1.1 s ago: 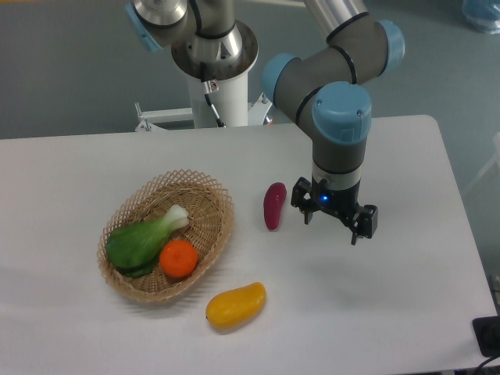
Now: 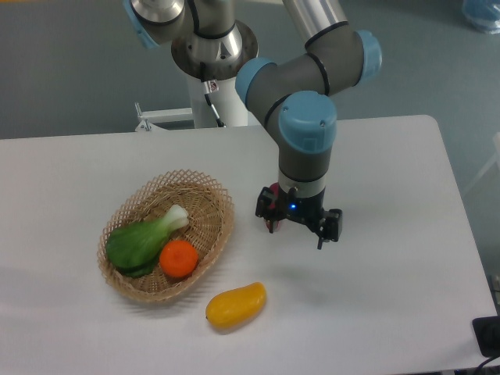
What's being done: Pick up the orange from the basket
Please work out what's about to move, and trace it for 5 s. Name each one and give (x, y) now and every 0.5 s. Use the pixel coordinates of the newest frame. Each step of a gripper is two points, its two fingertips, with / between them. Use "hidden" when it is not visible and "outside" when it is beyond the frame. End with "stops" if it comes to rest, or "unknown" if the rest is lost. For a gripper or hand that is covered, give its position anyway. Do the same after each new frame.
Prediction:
orange: (179, 259) (179, 259) (179, 259) (179, 259) (179, 259) (179, 259) (179, 259) (178, 259) (196, 258) (234, 262) (270, 259)
gripper: (318, 244)/(275, 230) (285, 247)/(241, 237) (238, 248)/(193, 246) (207, 254)/(163, 253) (199, 258)/(156, 258) (197, 259)/(154, 259) (198, 259)/(156, 259) (195, 260)/(165, 260) (213, 256)/(180, 257) (251, 260)/(219, 264) (293, 261)/(261, 257)

